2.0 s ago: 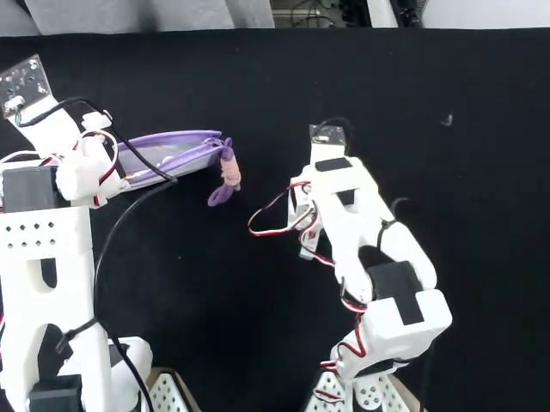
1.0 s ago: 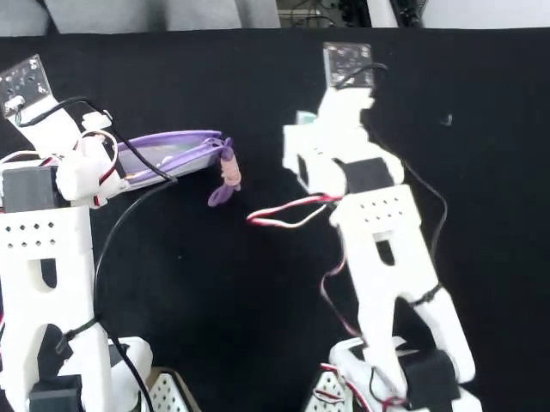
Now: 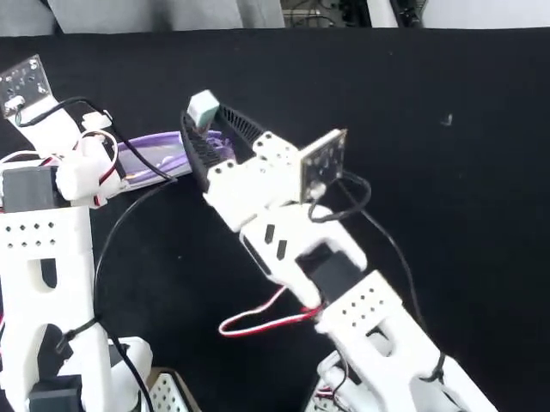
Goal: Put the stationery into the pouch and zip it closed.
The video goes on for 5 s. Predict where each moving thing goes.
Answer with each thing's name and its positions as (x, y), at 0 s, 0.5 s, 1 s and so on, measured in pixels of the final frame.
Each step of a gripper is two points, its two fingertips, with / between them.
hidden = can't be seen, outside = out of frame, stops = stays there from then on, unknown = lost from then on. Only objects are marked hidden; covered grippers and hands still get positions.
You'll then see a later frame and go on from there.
teal and white glue stick: (204, 114) (190, 126) (177, 138) (174, 155) (172, 164) stops
right gripper: (183, 111)/(216, 103) (172, 123)/(202, 113) (160, 136)/(188, 123) (160, 136)/(195, 111) (170, 130)/(211, 97) (199, 115)/(248, 77) (215, 147)/(260, 110) (231, 182)/(269, 153) (224, 185)/(261, 155) (217, 178)/(252, 149) (212, 175)/(245, 148)

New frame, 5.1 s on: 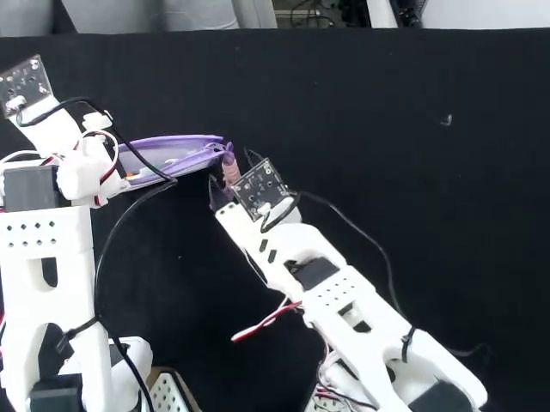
purple mesh zipper pouch: (163, 161) (164, 162) (166, 161) (169, 159) (183, 159) (186, 168) (195, 170) (208, 178) (228, 193) (212, 222) (211, 219)
teal and white glue stick: (172, 165) (173, 165) (173, 164) (177, 165) (202, 175) (193, 184) (202, 187) (217, 201) (243, 232) hidden hidden
orange-capped marker: (156, 173) (156, 173) (157, 171) (161, 172) (183, 178) (178, 187) (188, 185) (203, 191) (224, 207) hidden (208, 233)
yellow pen: hidden hidden hidden hidden (184, 180) (177, 188) (186, 188) (200, 195) (222, 212) hidden (208, 235)
cream and white highlighter: hidden hidden hidden hidden (187, 183) (178, 192) (186, 192) (199, 199) (220, 215) hidden (209, 237)
left gripper: (115, 167)/(120, 170) (115, 167)/(120, 170) (116, 168)/(121, 170) (119, 167)/(125, 163) (113, 155)/(111, 140) (85, 152)/(79, 139) (85, 150)/(80, 137) (85, 148)/(80, 136) (85, 146)/(80, 134) (100, 147)/(95, 135) (101, 146)/(96, 134)
right gripper: (211, 174)/(244, 148) (213, 163)/(230, 154) (223, 155)/(239, 146) (226, 142)/(243, 130) (230, 117)/(248, 101) (233, 126)/(252, 110) (248, 135)/(267, 120) (258, 146)/(277, 130) (259, 159)/(279, 143) (201, 156)/(221, 137) (178, 148)/(198, 129)

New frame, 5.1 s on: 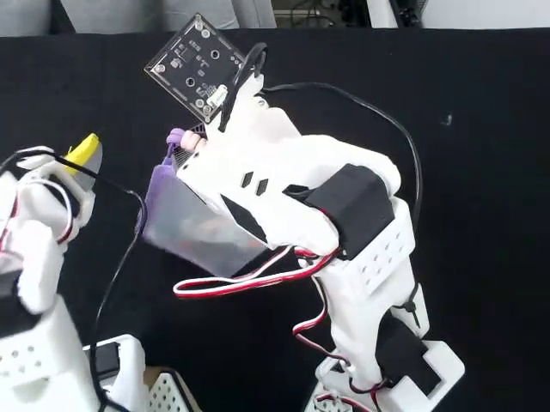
purple mesh zipper pouch: (211, 216) (199, 220) (199, 221) (199, 223) (191, 239) (198, 247) (205, 224) (208, 219) (209, 215) (215, 209) (218, 224)
teal and white glue stick: hidden (169, 243) (169, 243) (169, 244) (167, 259) hidden hidden hidden (189, 246) (186, 238) hidden
orange-capped marker: (208, 233) (198, 233) (198, 233) (198, 234) hidden hidden hidden hidden (214, 223) (211, 217) hidden
yellow pen: (208, 235) (199, 235) (200, 236) (201, 237) hidden hidden hidden hidden (215, 227) (215, 220) hidden
cream and white highlighter: (209, 237) (201, 236) (202, 237) (203, 238) hidden hidden hidden hidden (217, 231) (220, 225) hidden
left gripper: (101, 146)/(95, 134) (144, 191)/(145, 174) (134, 206)/(167, 216) (123, 221)/(188, 258) (125, 215)/(189, 254) (171, 220)/(219, 268) (180, 213)/(200, 228) (181, 216)/(194, 226) (171, 224)/(180, 228) (161, 232)/(205, 254) (160, 225)/(211, 257)
right gripper: (175, 146)/(196, 127) (176, 148)/(198, 129) (180, 153)/(202, 133) (185, 158)/(205, 138) (197, 206)/(214, 188) (205, 216)/(223, 198) (209, 216)/(225, 198) (237, 192)/(255, 173) (245, 164)/(264, 147) (257, 165)/(274, 149) (241, 205)/(258, 177)

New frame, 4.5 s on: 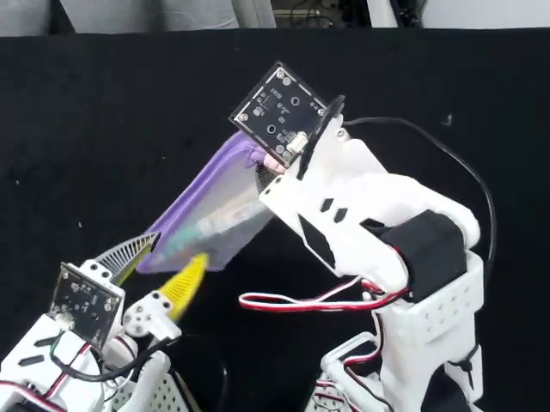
purple mesh zipper pouch: (215, 209) (218, 224) (221, 240) (218, 249) (212, 253) (207, 257) (205, 256) (205, 254) (206, 252) (206, 249) (206, 247)
orange-capped marker: (211, 217) hidden hidden hidden hidden (206, 262) hidden hidden hidden hidden hidden
left gripper: (161, 232)/(205, 254) (160, 225)/(211, 257) (160, 217)/(218, 259) (166, 226)/(217, 266) (176, 244)/(211, 275) (186, 262)/(206, 284) (186, 266)/(201, 285) (184, 267)/(196, 285) stops
right gripper: (257, 165)/(274, 149) (241, 205)/(258, 177) (225, 246)/(243, 204) (218, 258)/(235, 218) (218, 251)/(232, 223) (218, 245)/(230, 228) (215, 243)/(226, 228) (212, 242)/(222, 227) (213, 230)/(223, 215) (239, 196)/(248, 181) (277, 159)/(284, 143)

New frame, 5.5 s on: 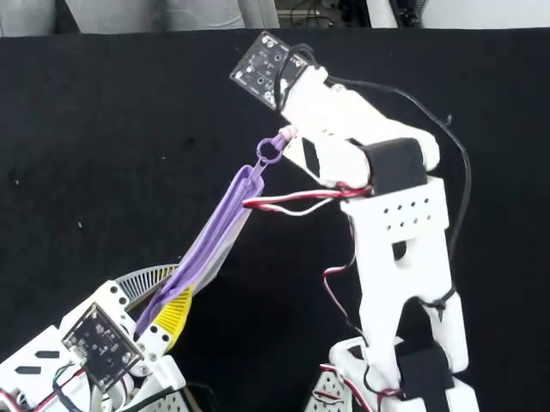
purple mesh zipper pouch: (207, 246) (221, 244) (284, 241) (270, 243) (257, 245) (251, 246) stops
teal and white glue stick: hidden hidden (264, 300) (270, 294) (275, 288) stops
orange-capped marker: hidden hidden (247, 255) (244, 260) (240, 266) stops
yellow pen: hidden hidden (248, 247) (247, 254) (246, 262) stops
cream and white highlighter: hidden hidden (256, 250) (256, 256) (257, 262) stops
left gripper: (181, 264)/(192, 282) (182, 264)/(202, 290) (184, 266)/(242, 334) (184, 267)/(243, 335) (184, 268)/(243, 336) (176, 264)/(239, 328) (164, 257)/(232, 313) (143, 242)/(194, 264) (125, 235)/(132, 238) (123, 243)/(129, 246) (126, 252)/(132, 254)
right gripper: (285, 142)/(293, 128) (289, 137)/(297, 123) (302, 124)/(311, 110) (264, 136)/(275, 124) (227, 149)/(239, 138) (218, 151)/(234, 139) (229, 148)/(251, 132) (326, 136)/(336, 125) (348, 199)/(357, 193) (342, 245)/(351, 241) (352, 252)/(360, 249)

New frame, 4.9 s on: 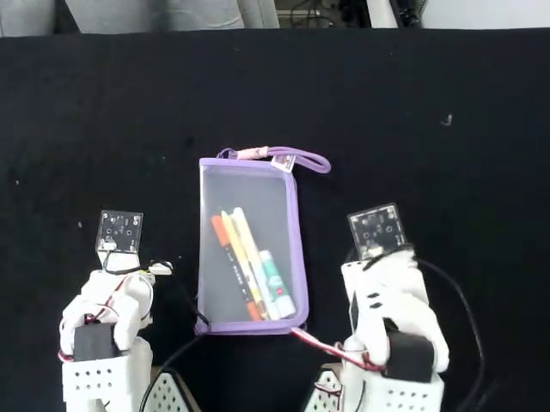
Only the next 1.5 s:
right gripper: (350, 251)/(358, 247) (359, 257)/(368, 255) (358, 265)/(366, 262) (357, 266)/(366, 264)

